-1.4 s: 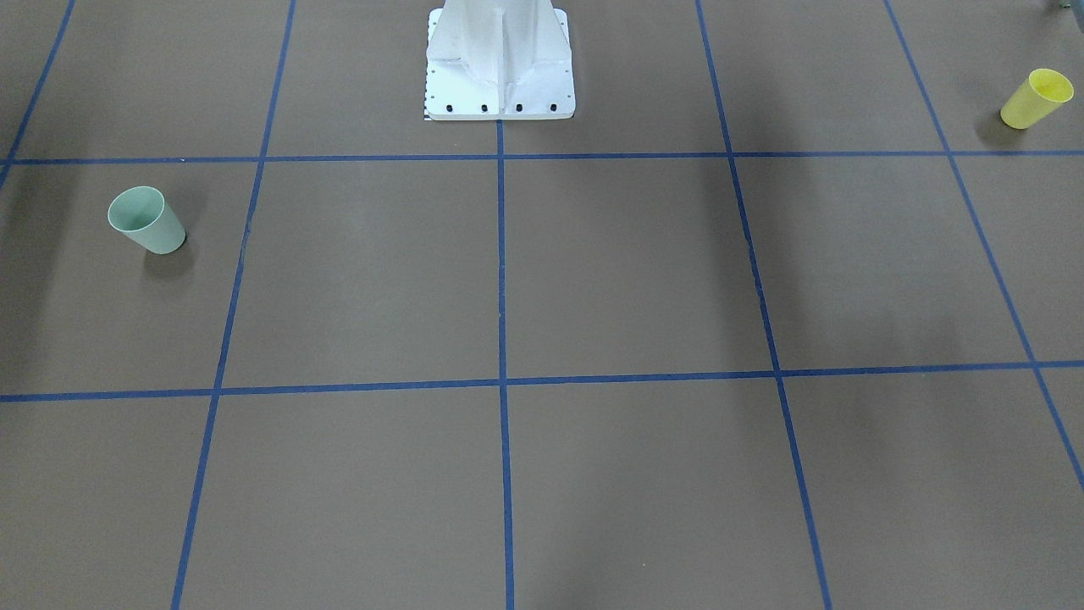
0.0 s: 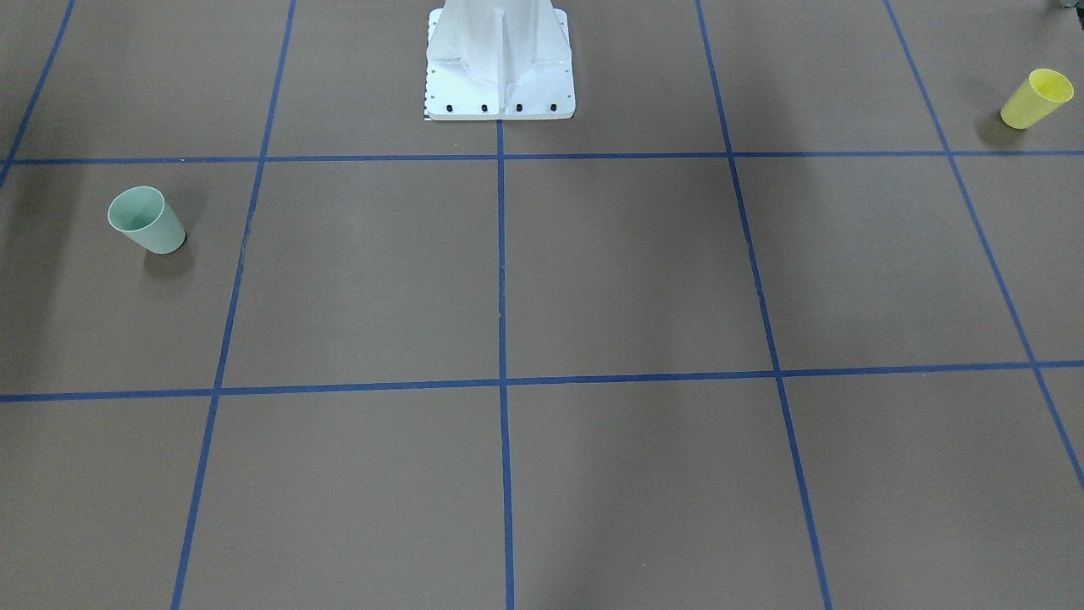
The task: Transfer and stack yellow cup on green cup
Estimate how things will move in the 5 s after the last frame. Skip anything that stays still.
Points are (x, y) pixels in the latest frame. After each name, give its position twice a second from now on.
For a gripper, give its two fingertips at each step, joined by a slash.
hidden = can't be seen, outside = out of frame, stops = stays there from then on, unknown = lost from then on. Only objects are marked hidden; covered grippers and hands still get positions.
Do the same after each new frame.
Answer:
robot's left gripper: outside outside outside/(1075, 134) (1036, 64)/(1032, 119) (1009, 60)/(1022, 109) (1014, 71)/(1030, 116) (1003, 83)/(1024, 125) (1019, 80)/(1043, 121) (1034, 84)/(1059, 123) (1049, 84)/(1068, 113) outside

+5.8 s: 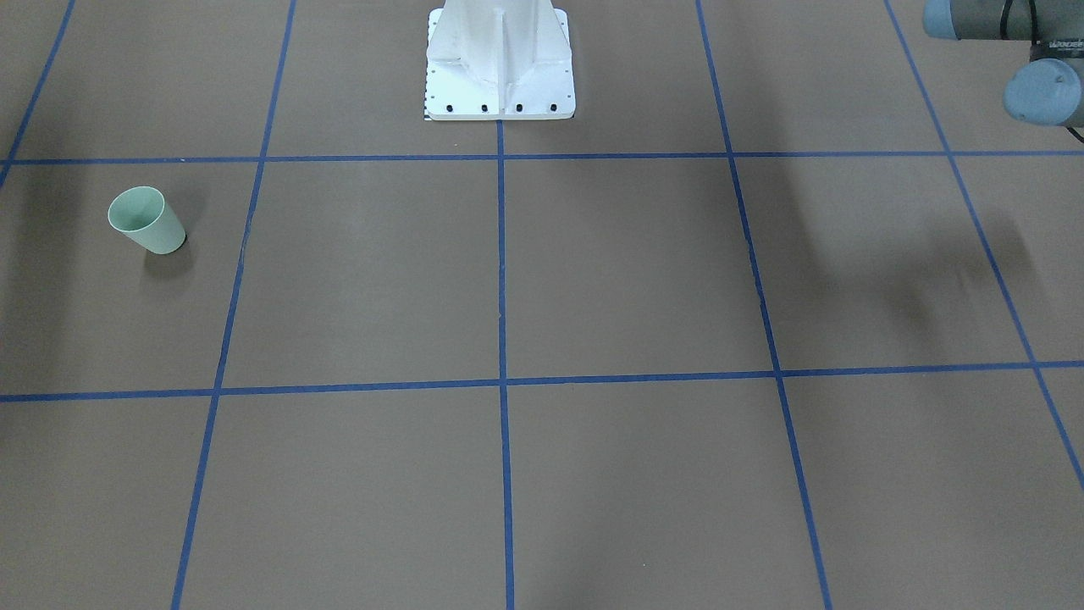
yellow cup: hidden hidden hidden (989, 332) (830, 287) (678, 246) (592, 230) (520, 215) (506, 208) (498, 205) (496, 205)
robot's left gripper: outside outside outside (994, 340)/(936, 348) (802, 309)/(751, 292) (644, 267)/(606, 233) (578, 268)/(553, 228) (513, 245)/(492, 201) (501, 240)/(480, 196) (488, 235)/(468, 191) (488, 237)/(467, 192)
robot's right gripper: outside outside outside outside (87, 275)/(19, 293) (254, 265)/(192, 282) (374, 242)/(312, 259) (455, 215)/(392, 233) (471, 214)/(410, 230) (482, 219)/(426, 233) (483, 216)/(436, 228)

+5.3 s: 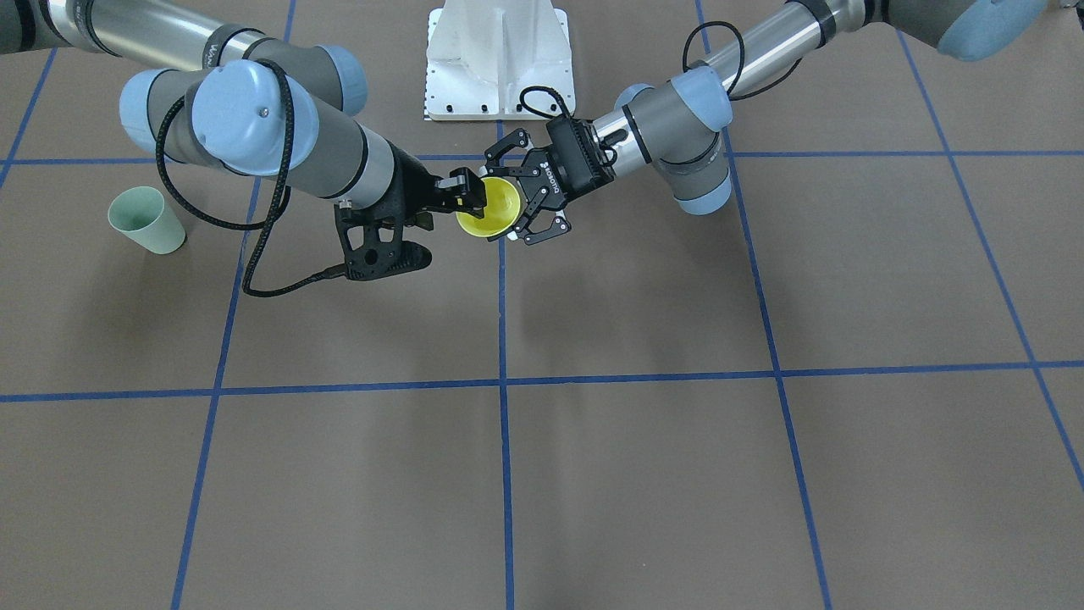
yellow cup: (495, 205) (494, 206) (493, 207) (492, 205) (491, 203) (436, 248) (376, 297) (316, 346) (245, 294) (174, 236) (102, 178)
robot's left gripper: (488, 237)/(467, 193) (488, 239)/(467, 195) (488, 239)/(467, 195) (486, 238)/(466, 194) (482, 234)/(461, 188) (494, 244)/(465, 185) (523, 273)/(486, 218) (640, 331)/(587, 286) (783, 384)/(717, 347) (887, 398)/(816, 362) (901, 398)/(830, 363)
robot's right gripper: (484, 213)/(439, 225) (481, 213)/(448, 221) (479, 213)/(456, 220) (471, 217)/(462, 220) (469, 218)/(465, 218) (455, 234)/(451, 234) (365, 321)/(362, 321) (216, 346)/(213, 346) (99, 269)/(95, 269) (49, 203)/(46, 203) (67, 178)/(64, 178)

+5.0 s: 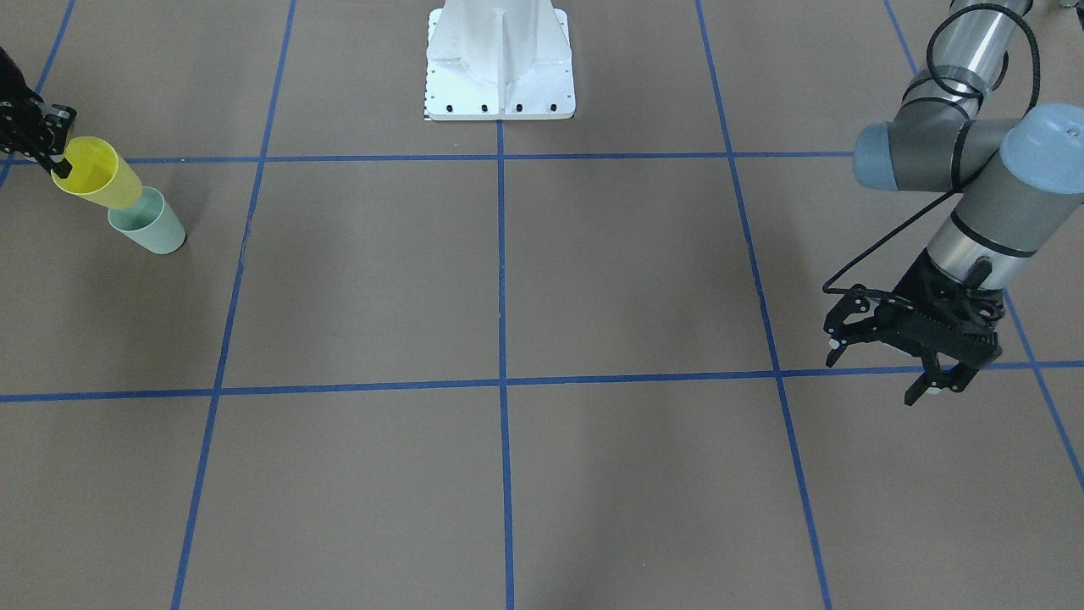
yellow cup: (98, 175) (105, 181) (112, 187) (117, 195) (127, 203) (139, 212) stops
robot's left gripper: (902, 398)/(830, 363) (906, 401)/(835, 366) (907, 401)/(836, 366) (907, 401)/(836, 366) (906, 401)/(835, 366) (916, 399)/(845, 366) (1004, 389)/(929, 356) outside outside outside outside
robot's right gripper: (69, 178)/(66, 178) (85, 187)/(82, 187) (86, 193)/(83, 193) (91, 201)/(88, 201) (101, 203)/(98, 203) (120, 208)/(92, 208) (92, 211)/(20, 219) outside outside outside outside

